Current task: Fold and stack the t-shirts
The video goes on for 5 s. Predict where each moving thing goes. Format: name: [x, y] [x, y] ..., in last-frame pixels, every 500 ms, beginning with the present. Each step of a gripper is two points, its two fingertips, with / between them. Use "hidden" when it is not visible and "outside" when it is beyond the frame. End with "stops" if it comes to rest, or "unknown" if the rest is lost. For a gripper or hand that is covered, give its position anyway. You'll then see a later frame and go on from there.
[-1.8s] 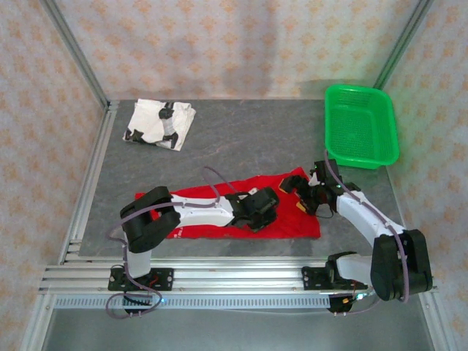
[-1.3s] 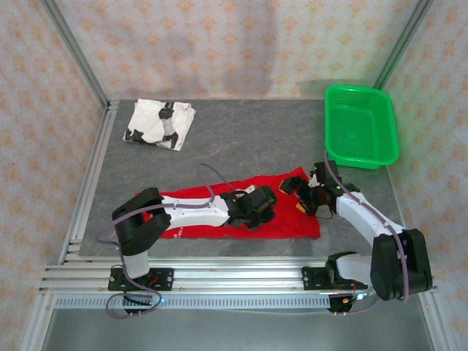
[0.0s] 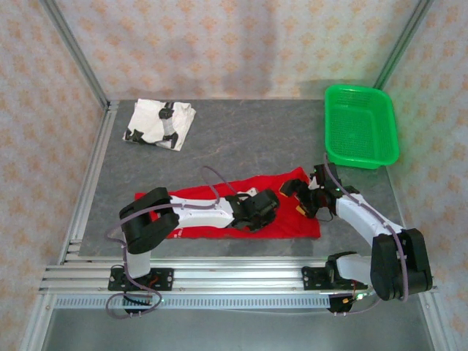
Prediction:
robot's left gripper: [270, 217]/[270, 217] [269, 212]/[269, 212] [261, 221]/[261, 221] [253, 222]/[257, 220] [247, 225]/[255, 222] [258, 225]/[263, 222] [255, 232]/[261, 231] [259, 223]/[265, 223] [259, 219]/[260, 219] [261, 218]/[261, 218] [259, 212]/[259, 212]
robot's right gripper: [282, 192]/[296, 207] [282, 193]/[296, 208] [281, 193]/[296, 207] [279, 199]/[290, 210] [282, 225]/[291, 233] [280, 222]/[289, 232] [279, 220]/[288, 230] [280, 220]/[288, 228] [280, 224]/[288, 230] [284, 230]/[284, 230] [297, 216]/[297, 216]

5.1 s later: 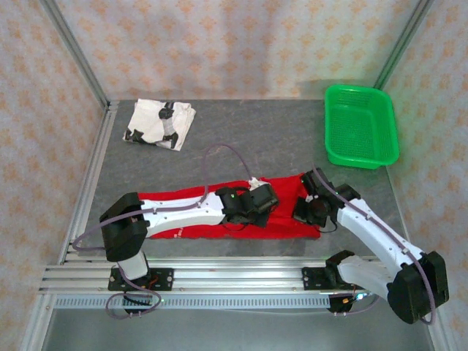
robot's left gripper: [260, 213]/[260, 213] [247, 216]/[256, 218] [259, 227]/[267, 228] [263, 227]/[271, 228] [261, 226]/[268, 227] [269, 217]/[271, 217] [256, 214]/[256, 214] [248, 221]/[248, 221] [236, 227]/[243, 228] [211, 205]/[229, 203] [173, 208]/[190, 201]
robot's right gripper: [298, 218]/[298, 218] [304, 219]/[304, 219] [304, 220]/[304, 220] [304, 220]/[304, 220] [304, 220]/[304, 220] [303, 220]/[303, 220] [303, 220]/[303, 220] [301, 221]/[301, 221] [301, 225]/[311, 229] [291, 210]/[299, 213] [289, 200]/[293, 201]

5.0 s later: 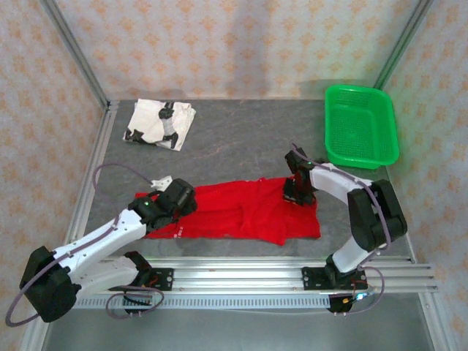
red t-shirt with teddy bear print: [235, 211] [238, 207] [241, 205] [243, 203] [241, 199] [236, 189] [229, 168] [240, 171] [256, 181] stops
robot's left gripper: [173, 208]/[189, 201] [152, 225]/[168, 217] [148, 229]/[164, 221] [131, 187]/[156, 170] [157, 185]/[173, 181] [159, 204]/[163, 202] [176, 207]/[180, 205] [217, 219]/[221, 218] [243, 239]/[256, 236] [221, 239]/[234, 235] [232, 242]/[241, 239]
robot's right gripper: [289, 200]/[293, 201] [299, 189]/[299, 189] [309, 185]/[315, 186] [303, 163]/[326, 172] [293, 201]/[305, 210] [281, 176]/[287, 180] [259, 124]/[269, 130] [259, 121]/[274, 130] [282, 142]/[300, 153] [278, 224]/[293, 232] [278, 239]/[287, 244]

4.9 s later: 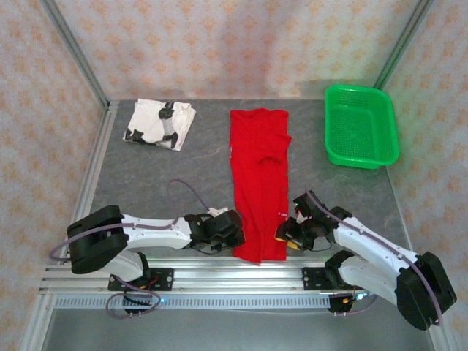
red t-shirt with teddy bear print: [260, 183] [260, 183] [260, 183] [259, 181] [257, 172] [257, 159] [257, 156] [256, 153] [256, 150] stops
robot's left gripper: [232, 241]/[241, 239] [233, 242]/[241, 240] [244, 242]/[244, 242] [237, 232]/[237, 232] [228, 226]/[228, 226] [224, 190]/[224, 190] [226, 166]/[226, 166] [226, 154]/[226, 154] [231, 143]/[233, 142] [224, 117]/[233, 108] [237, 164]/[239, 163]
robot's right gripper: [278, 238]/[288, 243] [278, 242]/[287, 247] [280, 248]/[280, 248] [283, 240]/[283, 240] [284, 227]/[284, 227] [281, 189]/[281, 189] [282, 165]/[282, 165] [279, 157]/[279, 157] [277, 145]/[284, 151] [285, 117]/[290, 125] [263, 168]/[263, 168]

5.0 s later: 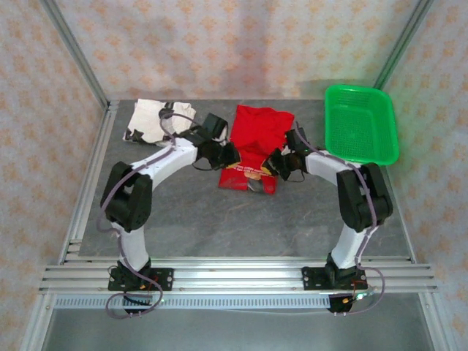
robot's left gripper: [236, 162]/[238, 161] [239, 172]/[240, 172] [240, 164]/[242, 163] [239, 147]/[241, 146] [236, 155]/[237, 155] [238, 139]/[240, 138] [234, 105]/[239, 101] [230, 130]/[233, 128] [245, 147]/[246, 147] [240, 133]/[241, 132] [196, 97]/[213, 87]
robot's right gripper: [263, 168]/[263, 168] [262, 152]/[262, 152] [273, 111]/[273, 114] [264, 140]/[265, 142] [255, 163]/[255, 163] [254, 171]/[254, 171] [254, 174]/[255, 175] [258, 146]/[260, 149] [262, 175]/[263, 177] [264, 184]/[267, 187] [304, 144]/[319, 158]

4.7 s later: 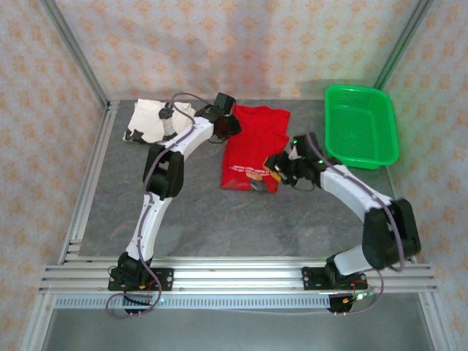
red t-shirt with teddy bear print: [255, 148] [255, 148] [255, 148] [256, 147] [257, 146] [267, 166] [275, 179] [276, 172] [278, 168] [281, 168] [284, 167]
robot's left gripper: [233, 131]/[237, 129] [176, 107]/[193, 96] [214, 190]/[226, 183] [221, 191]/[231, 183] [228, 185]/[230, 183] [228, 194]/[228, 194] [235, 211]/[235, 211] [244, 166]/[244, 166] [260, 143]/[260, 143] [270, 139]/[270, 139] [273, 138]/[276, 136]
robot's right gripper: [266, 167]/[273, 174] [302, 161]/[316, 176] [276, 185]/[283, 197] [271, 186]/[277, 196] [267, 181]/[267, 181] [273, 202]/[273, 202] [284, 222]/[284, 222] [291, 187]/[291, 187] [302, 168]/[302, 168] [311, 166]/[311, 166] [312, 161]/[314, 166]

